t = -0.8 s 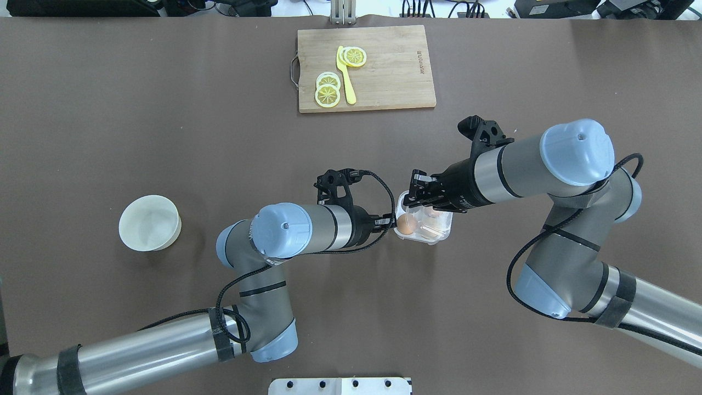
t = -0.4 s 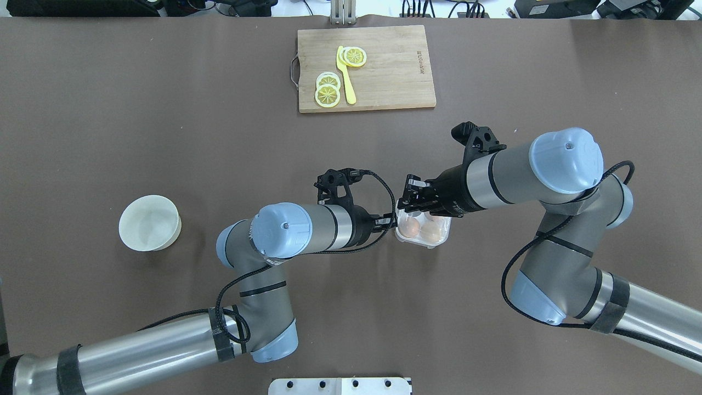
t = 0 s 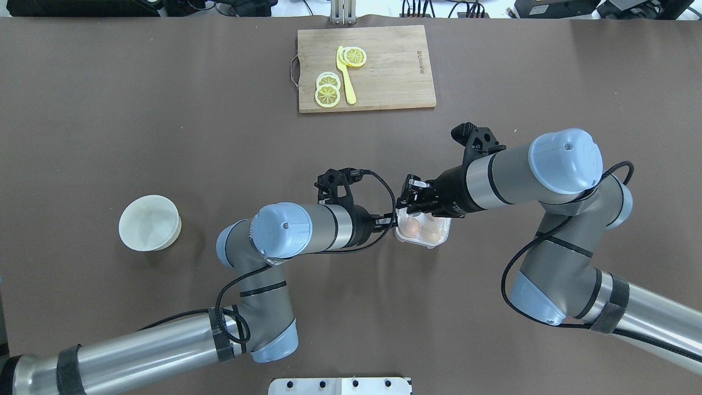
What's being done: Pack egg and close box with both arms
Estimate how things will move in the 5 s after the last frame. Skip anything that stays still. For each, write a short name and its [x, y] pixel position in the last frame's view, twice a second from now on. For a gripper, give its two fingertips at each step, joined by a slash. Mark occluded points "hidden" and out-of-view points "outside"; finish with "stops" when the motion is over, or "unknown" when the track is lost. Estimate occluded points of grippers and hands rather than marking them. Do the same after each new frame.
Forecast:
robot's left gripper: [394, 222]/[394, 222] [391, 218]/[391, 218] [345, 193]/[367, 193] [287, 161]/[324, 158] [174, 145]/[219, 148] outside/[22, 139] outside outside outside stops
robot's right gripper: [399, 204]/[409, 208] [393, 198]/[412, 207] [377, 181]/[414, 199] [403, 158]/[443, 178] [486, 127]/[534, 138] [600, 131]/[652, 130] outside outside outside stops

